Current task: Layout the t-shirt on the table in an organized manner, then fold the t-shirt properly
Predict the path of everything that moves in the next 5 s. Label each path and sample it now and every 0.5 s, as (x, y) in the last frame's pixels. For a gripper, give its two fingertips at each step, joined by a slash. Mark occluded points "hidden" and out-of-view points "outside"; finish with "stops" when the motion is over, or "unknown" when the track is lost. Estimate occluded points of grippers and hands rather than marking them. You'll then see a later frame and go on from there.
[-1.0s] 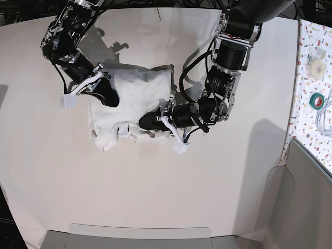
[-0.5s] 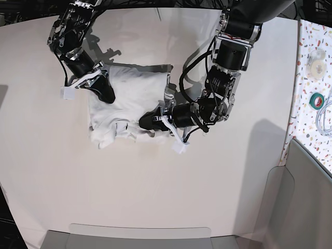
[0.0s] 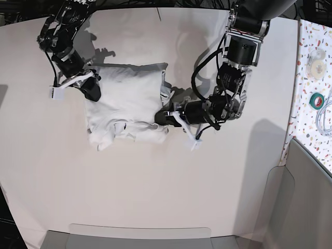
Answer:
white t-shirt: (127, 104) (126, 103) (125, 104) (123, 107) (118, 108) (118, 108) (95, 113) (58, 101) (40, 79) (30, 79) (20, 78)
robot's left gripper: (158, 126)/(158, 126) (155, 117)/(155, 117) (146, 84)/(146, 84) (157, 89)/(157, 89) (159, 84)/(159, 84) (185, 95)/(185, 95) (186, 91)/(186, 91) (185, 85)/(185, 85) (185, 86)/(185, 86) (186, 86)/(186, 86) (187, 84)/(187, 84)
robot's right gripper: (97, 96)/(97, 96) (89, 123)/(89, 123) (110, 124)/(110, 124) (88, 126)/(88, 126) (71, 156)/(71, 156) (130, 117)/(130, 117) (94, 92)/(94, 92) (44, 79)/(44, 79) (32, 80)/(32, 80) (53, 77)/(53, 77) (23, 73)/(23, 73)

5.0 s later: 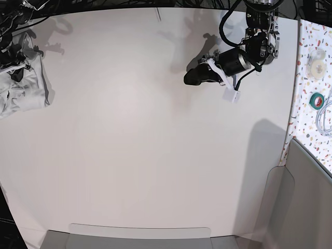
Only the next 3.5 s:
robot's left gripper: (187, 84)/(187, 84) (186, 78)/(186, 78) (186, 79)/(186, 79) (183, 90)/(183, 90) (219, 96)/(219, 96) (256, 60)/(255, 60) outside outside
robot's right gripper: (23, 73)/(23, 73) (22, 84)/(22, 84) (20, 84)/(20, 84) (4, 94)/(4, 94) outside outside (22, 12)/(22, 12) outside

